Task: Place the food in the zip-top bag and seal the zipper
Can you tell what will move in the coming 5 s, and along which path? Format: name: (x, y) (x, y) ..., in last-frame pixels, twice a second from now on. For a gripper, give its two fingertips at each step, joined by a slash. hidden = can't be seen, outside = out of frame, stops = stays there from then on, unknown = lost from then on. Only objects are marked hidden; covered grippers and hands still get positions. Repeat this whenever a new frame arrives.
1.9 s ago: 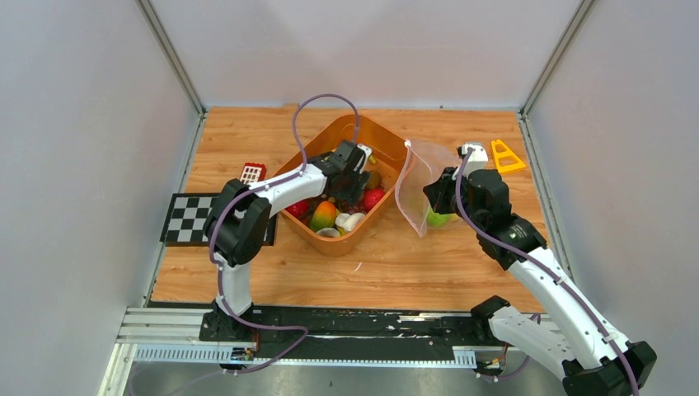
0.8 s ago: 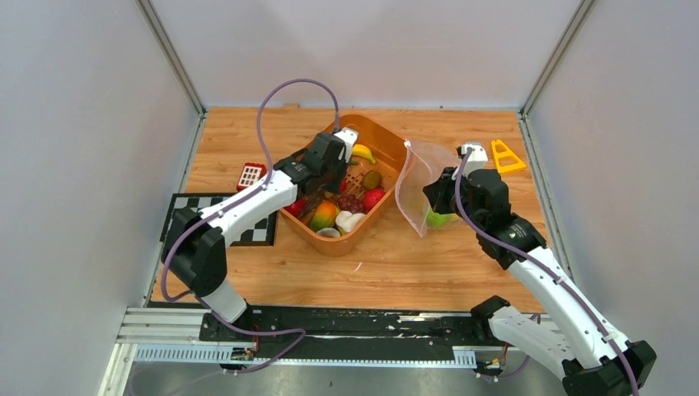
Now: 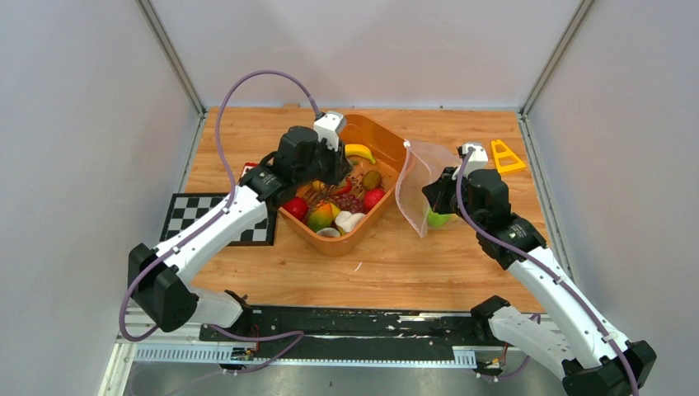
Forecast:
clear zip-top bag: (427, 187) (426, 185) (419, 190) (412, 196) (409, 193) (412, 193) (418, 197) (432, 204) (430, 197) stops
tan longan bunch with brown stems: (331, 184) (368, 172) (386, 166) (403, 159) (407, 165) (406, 170) stops
yellow banana: (359, 152) (359, 152) hidden hidden (341, 155) (341, 155) (348, 152) (350, 152) (351, 152) (351, 152) hidden
round green fruit: (438, 216) (434, 214) (424, 217) (414, 219) (406, 221) (409, 224) (416, 226) (421, 231) (421, 225) stops
yellow lemon: hidden (448, 211) (437, 214) (427, 216) (417, 218) (419, 221) (428, 224) (434, 236) (434, 227) (428, 221) (429, 218)
robot's left gripper: (347, 165)/(351, 167) (373, 159)/(376, 160) (394, 145)/(394, 147) (401, 137)/(401, 139) (406, 143)/(406, 145) (405, 156)/(407, 158) (410, 154)/(418, 161) (401, 162)/(418, 175) (391, 154)/(412, 170) (392, 168)/(412, 182) (394, 179)/(410, 189)
robot's right gripper: (424, 189)/(425, 189) (422, 186)/(422, 186) (415, 184)/(416, 184) (406, 184)/(407, 184) (408, 179)/(408, 180) (417, 175)/(418, 175) (420, 175)/(420, 175) (431, 171)/(431, 171) stops

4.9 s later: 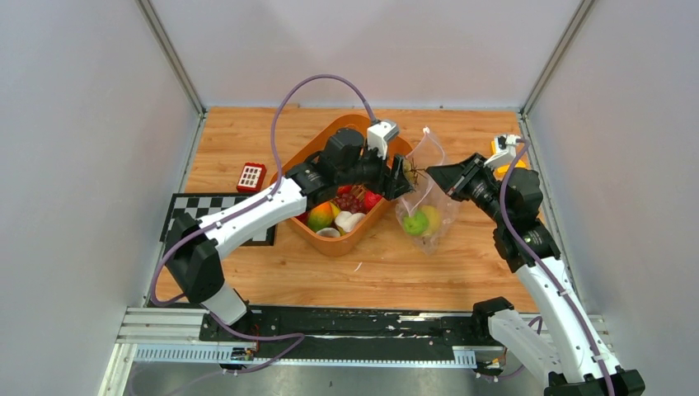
tan longan bunch with brown stems: (410, 173) (409, 175) (409, 176) (409, 178) (411, 177) (415, 167) (427, 165) (429, 172) (425, 173) (433, 176) (428, 167)
round green fruit: (415, 222) (417, 224) (419, 226) (420, 228) (424, 231) (421, 221) (418, 216) (433, 223) (433, 228) (433, 233) (425, 229)
yellow lemon: (429, 219) (430, 217) (431, 214) (431, 212) (431, 211) (433, 203) (424, 194) (446, 203) (438, 205) (434, 212) (432, 208)
robot's left gripper: (395, 177)/(413, 188) (397, 187)/(402, 192) (396, 176)/(410, 187) (393, 188)/(399, 193) (399, 189)/(402, 192) (399, 173)/(399, 173) (412, 168)/(412, 168) (417, 176)/(417, 176) (416, 178)/(416, 178) (441, 201)/(441, 201) (395, 178)/(395, 178)
robot's right gripper: (428, 168)/(429, 168) (428, 168)/(428, 168) (427, 170)/(427, 170) (427, 169)/(427, 169) (425, 170)/(425, 170) (437, 169)/(438, 169) (440, 171)/(441, 171) (432, 174)/(433, 174) (451, 172)/(452, 172) (439, 170)/(440, 170) (448, 171)/(449, 172)

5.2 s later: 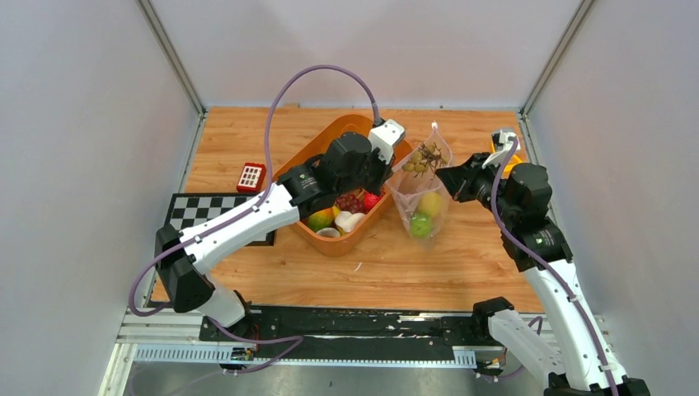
clear zip-top bag: (422, 187) (433, 199) (418, 195) (423, 193) (423, 193) (423, 194) (424, 195) (423, 196) stops
tan longan bunch with brown stems: (423, 161) hidden (417, 167) (424, 158) (423, 158) (423, 159) (422, 161) (422, 162) (422, 163) (420, 172) (419, 205)
round green fruit: (421, 225) (442, 232) (416, 240) (427, 238) (431, 237) (430, 238) (428, 239) (423, 239) (415, 237) stops
yellow lemon: (430, 203) (441, 205) (413, 216) (431, 215) (430, 212) (430, 213) (428, 216) (425, 219) stops
robot's left gripper: (393, 173)/(393, 173) (421, 197)/(421, 197) (394, 175)/(394, 175) (396, 178)/(396, 178) (402, 179)/(402, 179) (405, 180)/(405, 180) (406, 181)/(406, 181) (407, 179)/(407, 179) (403, 175)/(403, 175) stops
robot's right gripper: (438, 170)/(439, 170) (421, 168)/(422, 168) (436, 180)/(436, 180) (433, 172)/(433, 172) (434, 173)/(452, 172) (420, 152)/(438, 146) (420, 152)/(431, 147) (419, 152)/(425, 150) (426, 153)/(432, 150) (423, 170)/(428, 167) (419, 171)/(437, 161)

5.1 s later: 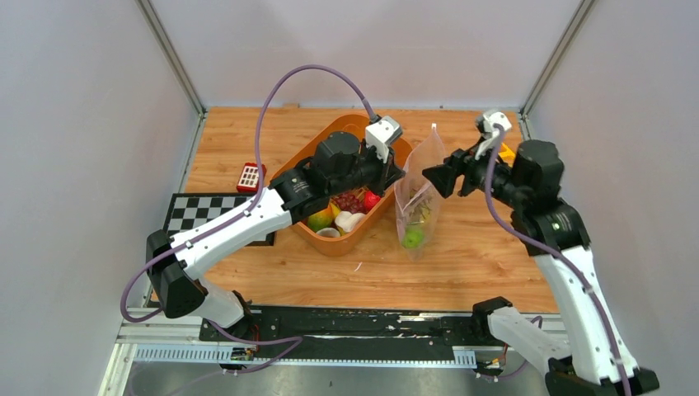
clear zip-top bag: (418, 193) (418, 193) (424, 187) (434, 181) (432, 189) (431, 192) stops
tan longan bunch with brown stems: (418, 211) (415, 211) (425, 201) (441, 190) (439, 201) stops
red-orange mango: hidden hidden hidden hidden (332, 186) (335, 185) (339, 184) (339, 178) (341, 162) (369, 149) (414, 156)
round green fruit: (412, 237) (409, 236) (424, 228) (448, 216) (448, 222) stops
yellow lemon: (419, 219) (418, 218) (431, 211) (454, 201) (452, 205) (451, 207) (451, 207) (451, 207) (451, 207) (450, 206) (445, 205)
robot's left gripper: (405, 173)/(405, 173) (405, 174)/(405, 174) (405, 174)/(405, 174) (392, 166)/(405, 176) (365, 170)/(389, 185) (335, 160)/(360, 171) (318, 179)/(342, 193) (318, 188)/(330, 194) (319, 174)/(332, 181) (356, 159)/(367, 165) (411, 172)/(418, 181)
robot's right gripper: (425, 170)/(443, 159) (429, 170)/(446, 169) (437, 169)/(438, 169) (449, 161)/(449, 161) (439, 170)/(440, 170) (434, 171)/(435, 171) (433, 171)/(434, 171) stops

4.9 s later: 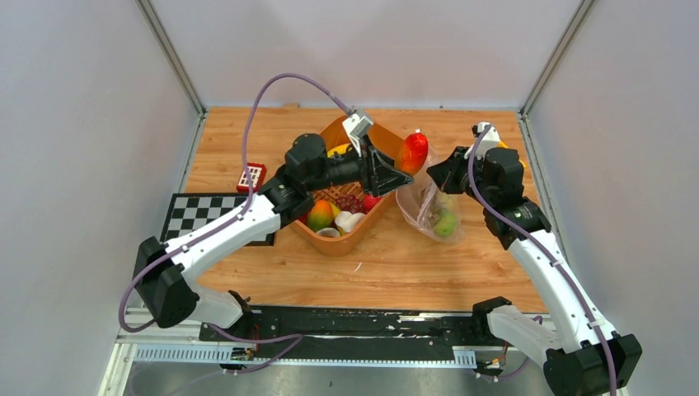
red-orange mango: (412, 153) (420, 167) (422, 174) (440, 225) stops
yellow banana: (346, 152) (353, 152) hidden hidden (358, 152) (358, 152) (359, 152) (361, 152) (371, 162) (372, 167) (372, 161)
robot's left gripper: (404, 167)/(412, 177) (408, 181)/(419, 188) (396, 171)/(415, 182) (385, 165)/(408, 181) (359, 158)/(388, 173) (328, 152)/(354, 163) (325, 151)/(348, 161) (325, 155)/(347, 165) (338, 161)/(356, 170) (343, 161)/(360, 169) (344, 169)/(354, 173)
robot's right gripper: (429, 169)/(429, 169) (432, 166)/(432, 166) (437, 166)/(437, 166) (444, 165)/(445, 165) stops

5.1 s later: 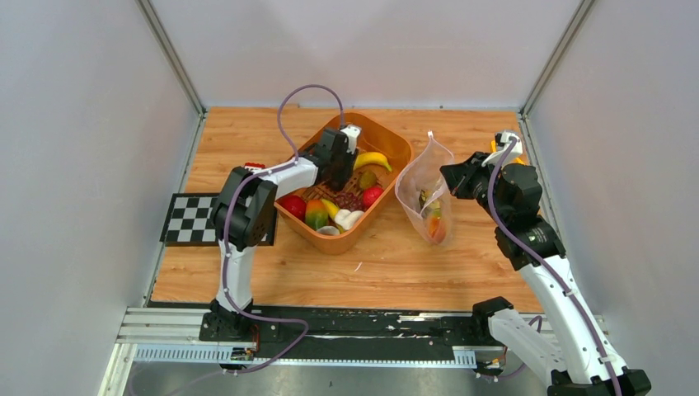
yellow banana: (372, 160) (371, 131) (380, 133) (408, 153) (425, 189) (433, 211) stops
robot's left gripper: (344, 171)/(352, 174) (344, 150)/(351, 153) (345, 151)/(353, 156) (366, 154)/(373, 161) (373, 163)/(379, 175) (389, 161)/(400, 181) (333, 148)/(360, 166) (326, 175)/(353, 181) (326, 177)/(350, 182) (332, 179)/(345, 182) (335, 167)/(348, 171)

